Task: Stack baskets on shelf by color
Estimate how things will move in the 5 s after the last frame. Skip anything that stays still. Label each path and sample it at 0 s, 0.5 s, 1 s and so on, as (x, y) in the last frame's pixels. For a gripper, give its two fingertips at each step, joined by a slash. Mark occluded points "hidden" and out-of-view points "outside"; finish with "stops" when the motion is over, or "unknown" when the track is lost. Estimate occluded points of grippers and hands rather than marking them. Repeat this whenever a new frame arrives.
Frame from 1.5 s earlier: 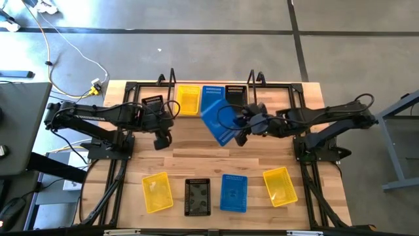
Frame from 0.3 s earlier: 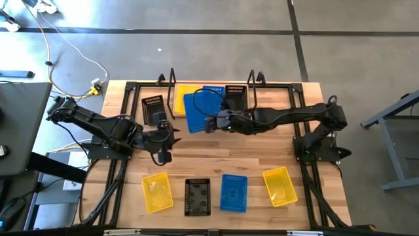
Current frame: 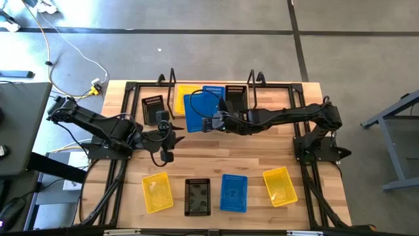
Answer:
blue plastic basket: (200, 113) (200, 112) (199, 111) (195, 110) (191, 109) (192, 109) (193, 108) (193, 105) (197, 99) (203, 93) (209, 90)
robot's left gripper: (184, 130)/(185, 136) (189, 131)/(189, 137) (190, 124)/(191, 130) (191, 121)/(191, 127) (191, 124)/(191, 125) (191, 125)/(191, 125) (191, 126)/(191, 126) (191, 119)/(191, 119) (196, 116)/(196, 116) (202, 106)/(202, 106) (207, 104)/(207, 104)
robot's right gripper: (209, 119)/(209, 119) (209, 118)/(209, 118) (207, 118)/(207, 118) (203, 119)/(203, 119) (202, 118)/(202, 118) (203, 116)/(204, 116) (204, 111)/(209, 110) (208, 103)/(213, 102) (215, 91)/(220, 90) (221, 81)/(226, 79) (224, 75)/(229, 73)

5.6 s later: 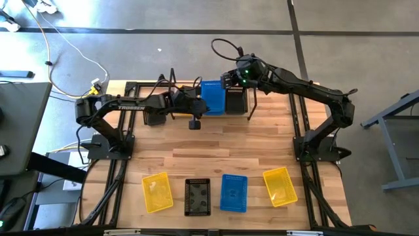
robot's left gripper: (209, 110)/(209, 110) (209, 111)/(209, 111) (211, 106)/(211, 109) (210, 102)/(210, 107) (201, 98)/(202, 103) (184, 109)/(185, 114) (180, 122)/(179, 128) (177, 127)/(177, 132) stops
robot's right gripper: (225, 74)/(230, 72) (224, 75)/(229, 74) (224, 76)/(229, 74) (223, 80)/(228, 78) (219, 94)/(223, 91) (220, 116)/(223, 112) (228, 139)/(232, 136) (209, 156)/(213, 154) (193, 164)/(196, 162) (189, 170)/(192, 167) (194, 179)/(199, 177)

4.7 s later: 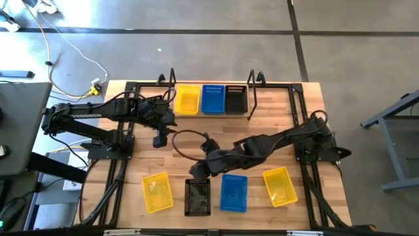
black plastic basket: (198, 197) (198, 197) (198, 197) (198, 197) (198, 197) (202, 199) (205, 185) (216, 159) (226, 133) (237, 108) (240, 100)
robot's left gripper: (177, 126)/(177, 132) (176, 124)/(176, 129) (175, 123)/(175, 128) (175, 123)/(175, 128) (175, 123)/(175, 128) (175, 123)/(175, 128) (175, 123)/(175, 128) (175, 122)/(175, 128) (175, 122)/(175, 128) (175, 119)/(175, 124) (175, 116)/(176, 121)
robot's right gripper: (191, 173)/(195, 170) (197, 183)/(202, 181) (204, 186)/(209, 184) (206, 186)/(212, 185) (207, 190)/(213, 189) (210, 187)/(210, 187) (214, 171)/(214, 171) (221, 142)/(221, 142) (232, 115)/(232, 115) (243, 93)/(243, 93) (249, 85)/(249, 85)

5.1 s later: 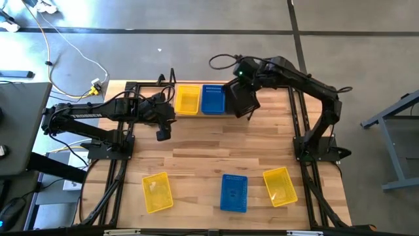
black plastic basket: (240, 98) (237, 84) (235, 87) (234, 90) (236, 91) (237, 90) (237, 93) (237, 94) (237, 95) (236, 96) (236, 98)
robot's right gripper: (247, 84)/(247, 84) (244, 75)/(244, 75) (244, 80)/(244, 80) (243, 82)/(243, 82) (245, 86)/(245, 86) (242, 86)/(242, 86) (246, 88)/(246, 88) (245, 87)/(245, 87) (245, 86)/(246, 86) (244, 87)/(245, 87) (236, 82)/(237, 82)

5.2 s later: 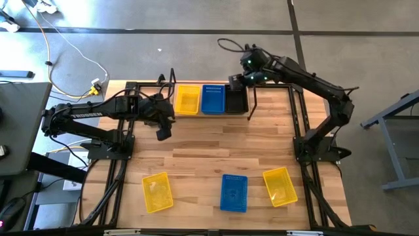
yellow plastic basket: (157, 192) (157, 192) (157, 192) (157, 192) (157, 192) (157, 192) (157, 192) (160, 189) (174, 174) (189, 152) (199, 134)
robot's left gripper: (174, 116)/(175, 121) (174, 119)/(175, 126) (165, 125)/(167, 131) (159, 132)/(161, 138) (154, 154)/(155, 160) (151, 170)/(151, 176) (153, 172)/(153, 179) (156, 175)/(156, 176) (168, 160)/(168, 160) (182, 138)/(182, 138) (186, 124)/(186, 124)
robot's right gripper: (233, 84)/(235, 84) (226, 121)/(227, 120) (229, 138)/(233, 135) (229, 135)/(233, 132) (232, 125)/(236, 122) (233, 121)/(236, 118) (233, 122)/(236, 118) (232, 121)/(235, 118) (220, 125)/(223, 121) (214, 125)/(217, 121) (210, 133)/(213, 129)

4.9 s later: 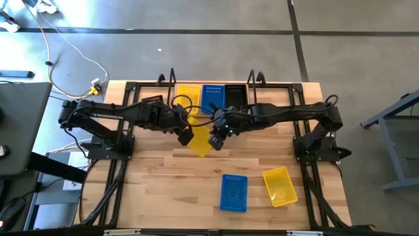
yellow plastic basket: (198, 136) (200, 134) (200, 132) (203, 127) (203, 116) (197, 93) (191, 81) (187, 90) (188, 95) stops
robot's left gripper: (186, 126)/(186, 126) (188, 123)/(188, 123) (190, 123)/(191, 124) (188, 119)/(191, 125) (182, 111)/(185, 118) (167, 106)/(169, 114) (161, 106)/(164, 114) (160, 102)/(163, 109) stops
robot's right gripper: (210, 133)/(213, 128) (210, 134)/(213, 130) (216, 129)/(216, 129) (218, 130)/(218, 130) (216, 123)/(216, 123) (206, 102)/(206, 102) (197, 91)/(197, 91) (193, 102)/(193, 102) (197, 102)/(197, 102) stops

